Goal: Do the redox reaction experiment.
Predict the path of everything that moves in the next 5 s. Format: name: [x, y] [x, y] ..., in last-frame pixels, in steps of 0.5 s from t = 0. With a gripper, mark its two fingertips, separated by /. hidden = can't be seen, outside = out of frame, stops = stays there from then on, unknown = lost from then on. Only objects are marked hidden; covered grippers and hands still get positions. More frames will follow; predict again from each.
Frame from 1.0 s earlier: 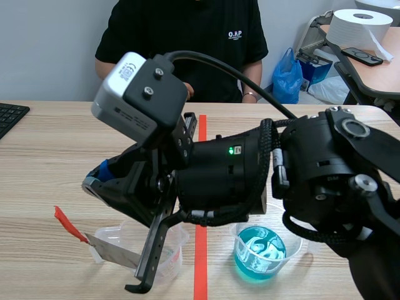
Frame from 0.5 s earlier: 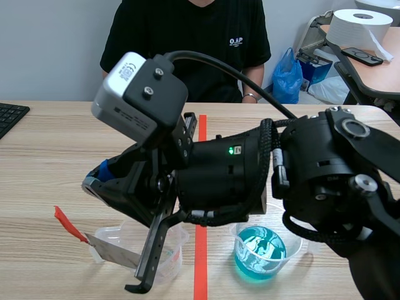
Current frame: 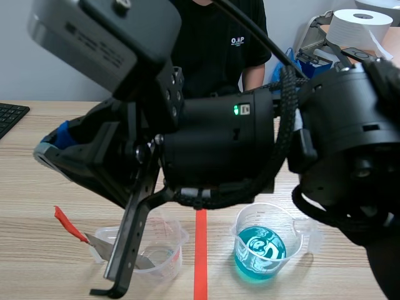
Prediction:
robot's right gripper: [43, 149]/[43, 149] outside outside outside outside outside/[66, 115] [8, 261]/[80, 168] [4, 272]/[71, 188] [36, 246]/[60, 214] [49, 231]/[51, 229] [49, 215]/[51, 213]

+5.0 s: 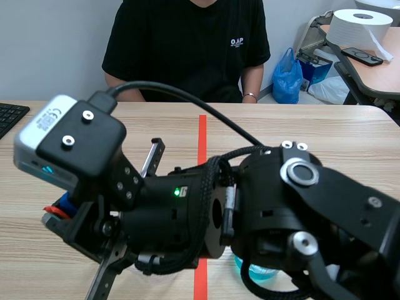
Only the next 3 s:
metal plate with red clip handle: [111, 247] [100, 202] [140, 153] [224, 134] [263, 141] [272, 148] [279, 154]
robot's right gripper: [49, 215]/[51, 213] [22, 141]/[24, 139] [61, 71]/[64, 69] [190, 41]/[191, 39] [241, 72]/[242, 71] [259, 75]/[259, 74] [259, 76]/[260, 75]

